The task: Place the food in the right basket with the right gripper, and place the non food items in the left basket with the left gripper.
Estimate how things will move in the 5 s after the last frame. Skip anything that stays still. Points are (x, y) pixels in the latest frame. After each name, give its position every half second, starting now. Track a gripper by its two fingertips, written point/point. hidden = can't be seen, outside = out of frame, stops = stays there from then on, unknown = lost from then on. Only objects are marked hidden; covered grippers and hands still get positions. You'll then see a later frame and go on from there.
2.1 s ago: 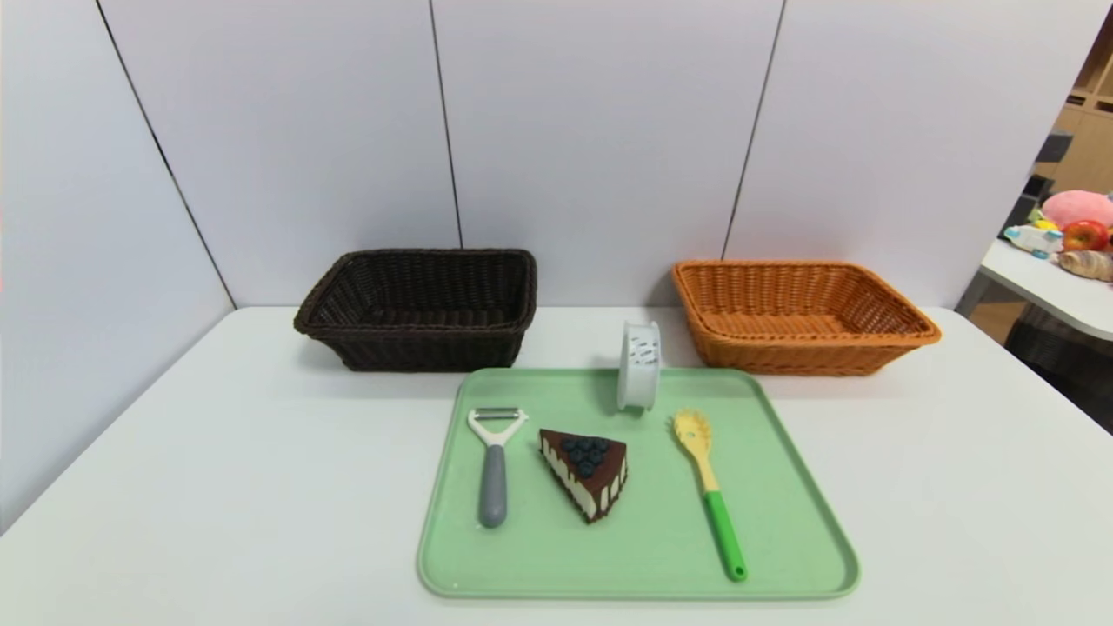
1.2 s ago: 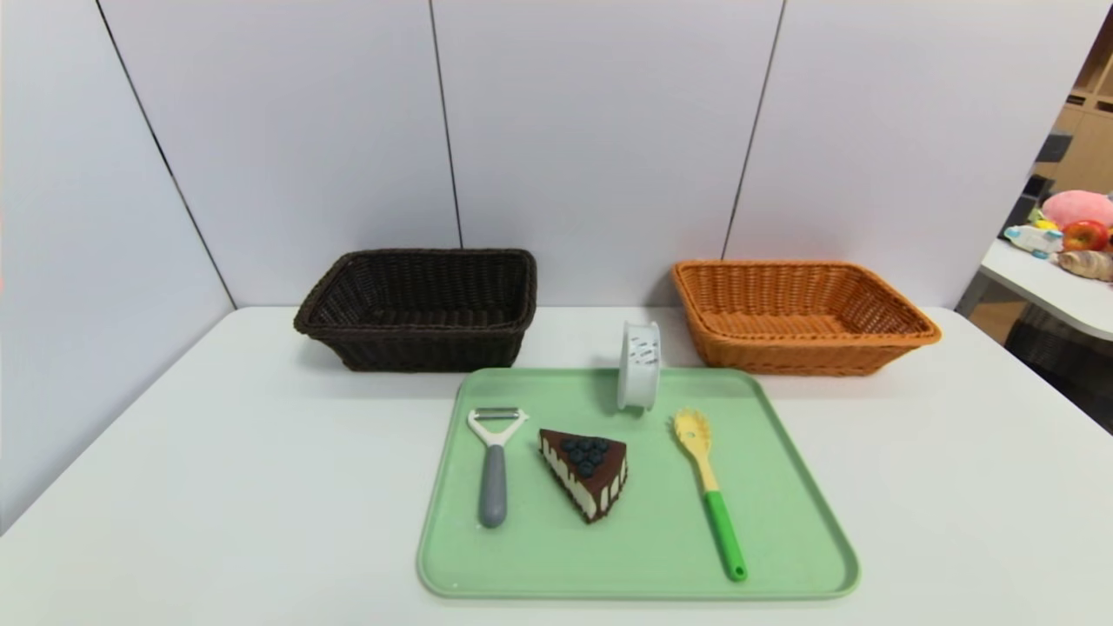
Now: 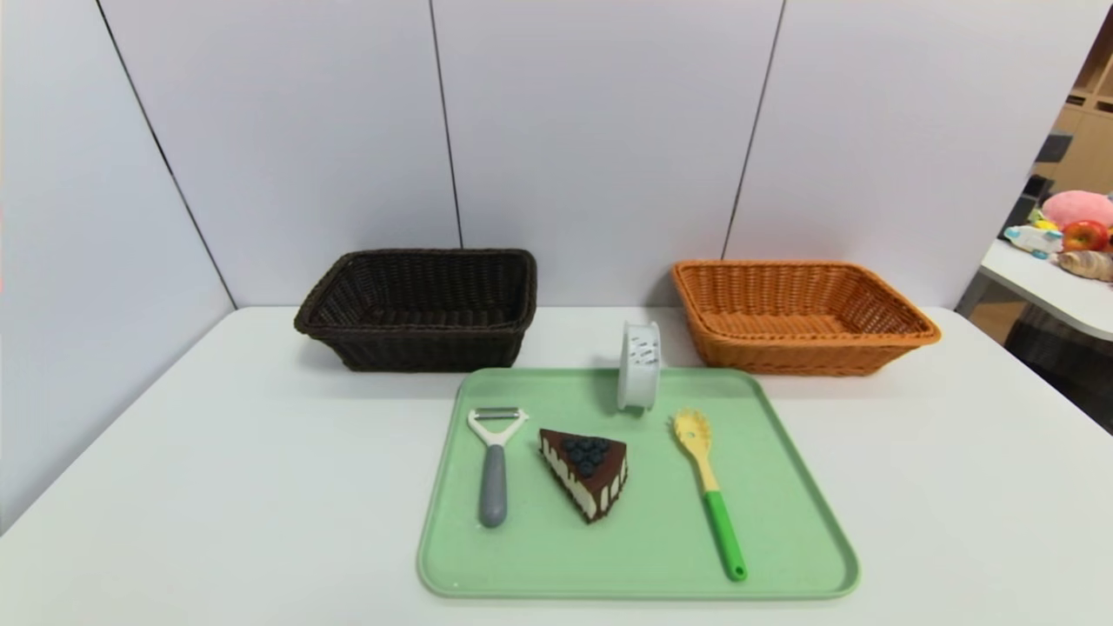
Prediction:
robot's left gripper: outside outside (38, 541)/(139, 572) (211, 453)/(284, 488) (341, 447)/(419, 482) (420, 450)/(504, 484) (451, 446)/(539, 473) (452, 461)/(539, 480) (461, 465)/(547, 481) (460, 459)/(546, 477) (468, 464)/(554, 484)
robot's right gripper: outside outside (1054, 530)/outside (961, 502)/(1025, 457) (877, 472)/(942, 442) (844, 472)/(908, 447) (836, 473)/(900, 448) stops

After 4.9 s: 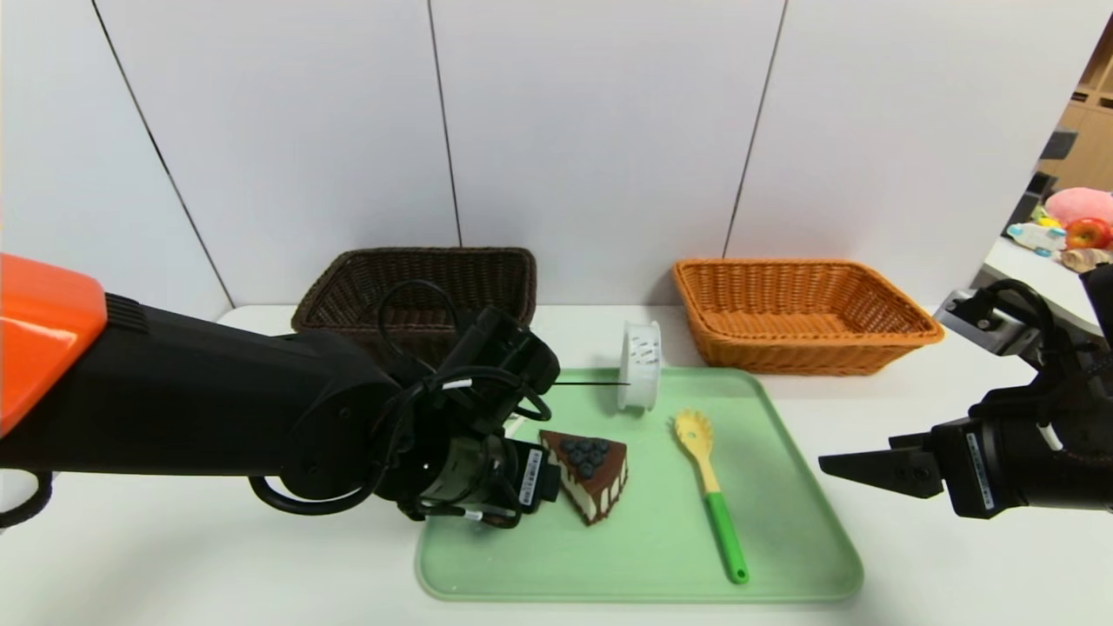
grey-handled peeler: (496, 464) hidden hidden hidden (495, 442) (461, 364) (424, 251) (421, 238) (429, 266) (435, 296) (442, 327)
robot's left gripper: (467, 464)/(553, 483) (467, 470)/(553, 490) (469, 474)/(551, 492) (496, 481)/(524, 487) (496, 476)/(509, 479) (444, 366)/(457, 368) (402, 248)/(415, 251) (402, 250)/(411, 256) (413, 272)/(420, 280) (423, 275)/(440, 297) (408, 243)/(445, 280)
robot's right gripper: (829, 467)/(894, 445) (830, 471)/(895, 448) (832, 471)/(897, 448) (833, 471)/(898, 447) (839, 471)/(904, 447) (842, 472)/(907, 448) (844, 472)/(909, 447) (845, 481)/(910, 457) stops

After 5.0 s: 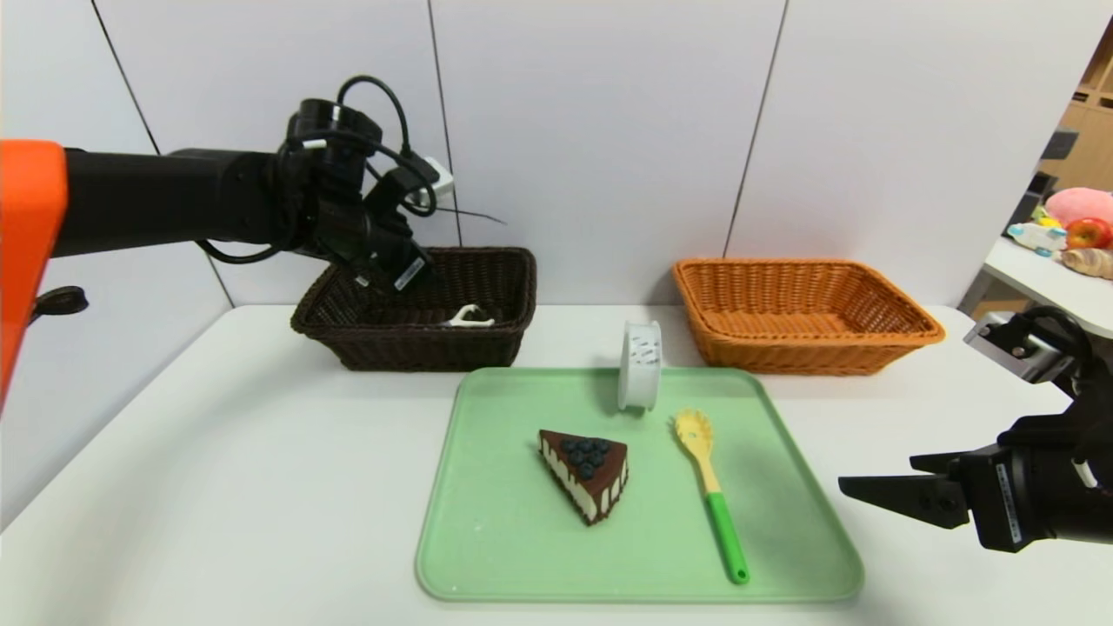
white round clock: (640, 367) (640, 367) (640, 367) (640, 367) (640, 367) (640, 367) hidden (640, 367) (640, 367) (634, 356) (604, 300)
robot's left gripper: (408, 243)/(445, 280) (384, 233)/(448, 263) (456, 323)/(537, 361) (549, 354)/(645, 407) (592, 358)/(689, 393) (615, 354)/(710, 368) (616, 373)/(702, 389) (605, 355)/(684, 369) (617, 356)/(679, 369) (629, 353)/(654, 358) (611, 322)/(638, 327)
robot's right gripper: (849, 489)/(915, 464) (857, 481)/(923, 457) (860, 480)/(926, 455) (863, 480)/(930, 458) (863, 479)/(930, 459) (863, 477)/(930, 457) (864, 483)/(932, 463) (866, 482)/(934, 463) stops

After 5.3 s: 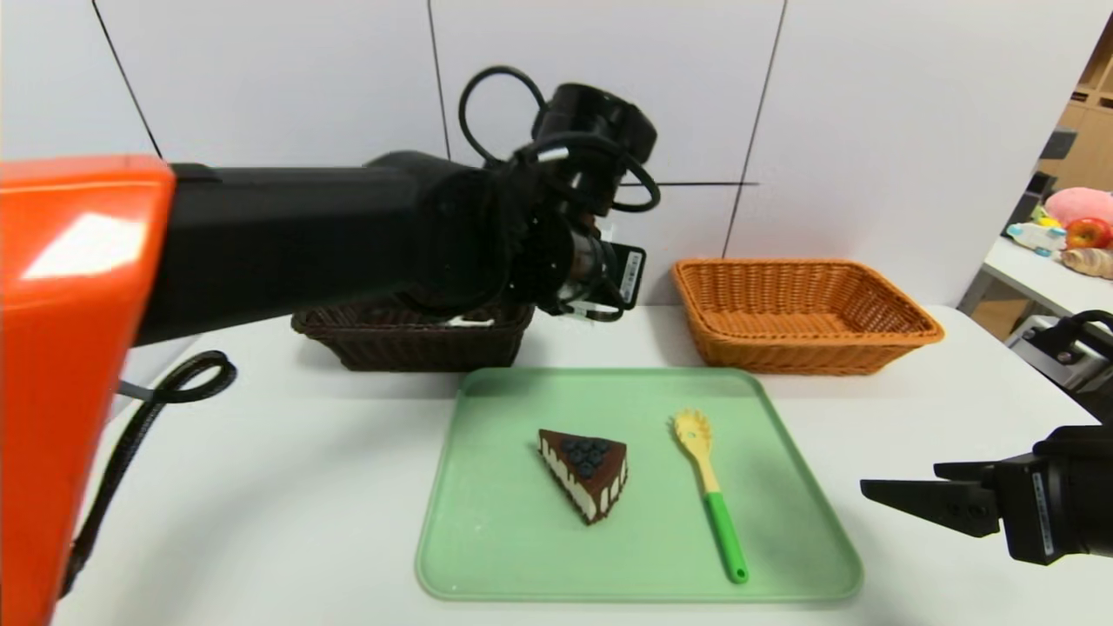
white round clock: (588, 270) (490, 259) (409, 253) (420, 285) (435, 304) (452, 312) (467, 317) hidden hidden hidden hidden
robot's left gripper: (583, 270)/(612, 276) (449, 222)/(474, 228) (412, 248)/(433, 257) (423, 264)/(444, 272) (409, 262)/(455, 279) (387, 243)/(455, 254) (424, 273)/(511, 282) (502, 342)/(600, 355) (480, 352)/(584, 373) (437, 339)/(543, 369) (431, 340)/(538, 371)
robot's right gripper: (870, 491)/(939, 471) (874, 497)/(942, 476) (873, 499)/(941, 478) (871, 498)/(939, 477) (871, 502)/(939, 481) (873, 505)/(941, 484) (872, 502)/(941, 481) (869, 498)/(938, 481) (814, 461)/(876, 435) (683, 447)/(743, 411) (593, 446)/(658, 407)

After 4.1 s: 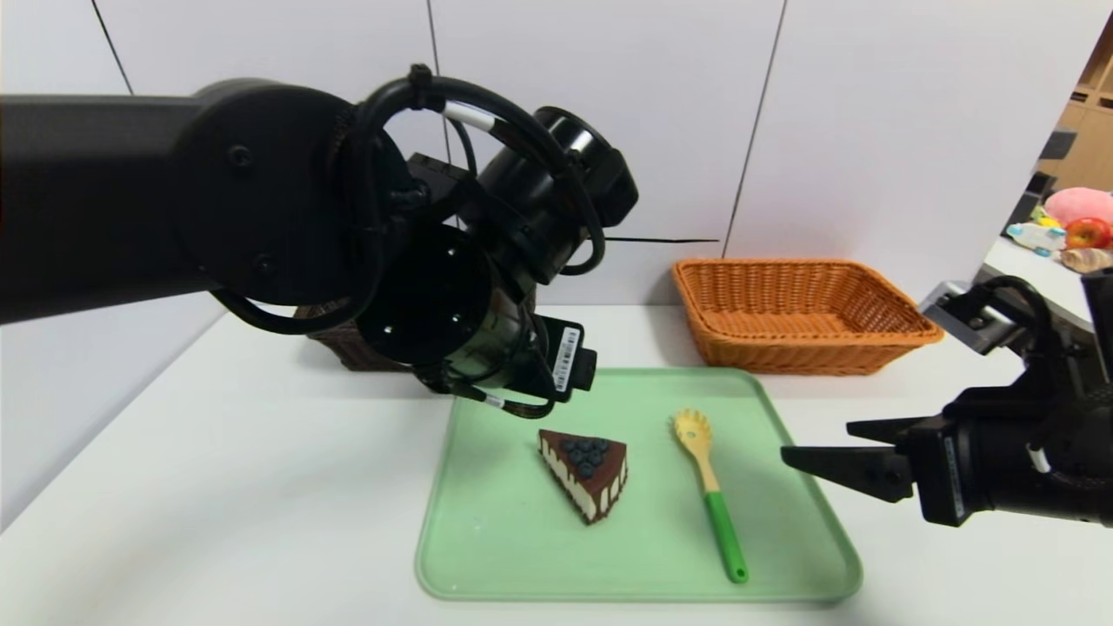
chocolate cake slice: (586, 471) (586, 471) (586, 471) (586, 471) (588, 466) (602, 438) (667, 328) (753, 262) (801, 246) (805, 242) (798, 277)
robot's left gripper: (472, 349)/(576, 373) (434, 339)/(540, 371) (431, 340)/(538, 372) (431, 339)/(538, 370) (431, 338)/(538, 369) (432, 337)/(539, 368) (432, 336)/(539, 366) (435, 338)/(543, 367) (440, 340)/(547, 370) (441, 341)/(547, 373) (445, 349)/(549, 381)
robot's right gripper: (796, 460)/(857, 432) (667, 446)/(728, 410) (585, 446)/(650, 408) (552, 481)/(617, 436) (565, 486)/(609, 453) (587, 454)/(617, 436) (652, 337)/(686, 329) (751, 258)/(787, 259) (797, 251)/(832, 255) (794, 247)/(826, 249) (782, 262)/(819, 265)

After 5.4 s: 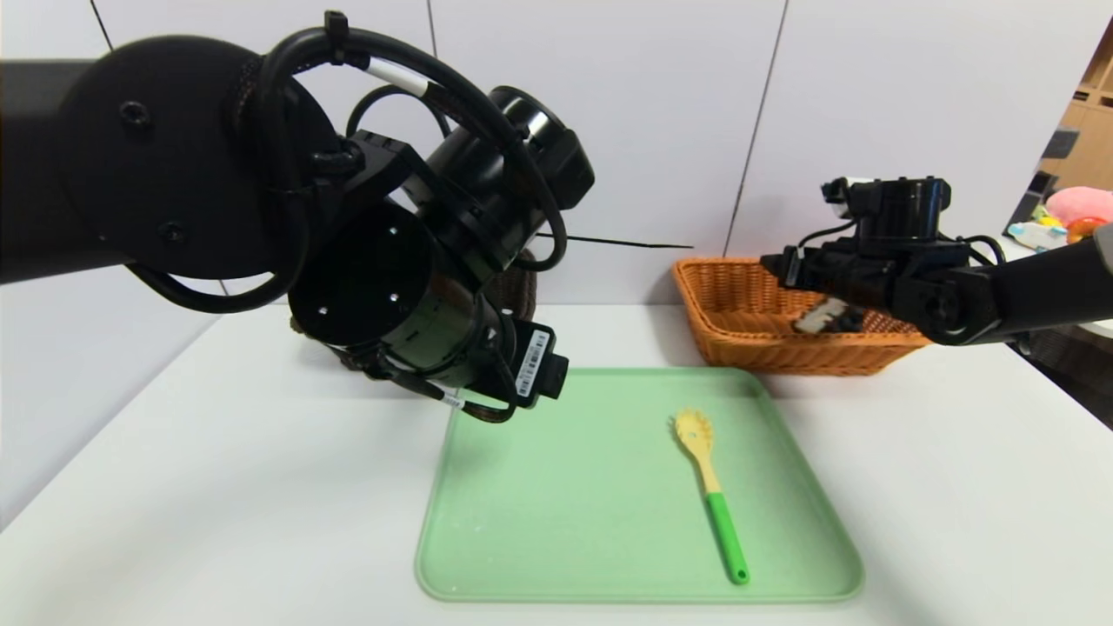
robot's left gripper: (447, 350)/(551, 382) (446, 344)/(550, 376) (447, 338)/(553, 367) (458, 336)/(563, 364) (508, 346)/(612, 376) (564, 390)/(667, 426) (589, 406)/(687, 432) (603, 431)/(696, 455) (638, 453)/(735, 481) (648, 463)/(744, 492) (645, 468)/(739, 497)
robot's right gripper: (772, 261)/(826, 265) (769, 250)/(834, 253) (794, 244)/(870, 248) (854, 285)/(946, 289) (930, 414)/(1032, 409) (949, 460)/(1052, 453) (947, 475)/(1050, 468) (947, 481)/(1051, 475) (949, 492)/(1051, 486) stops

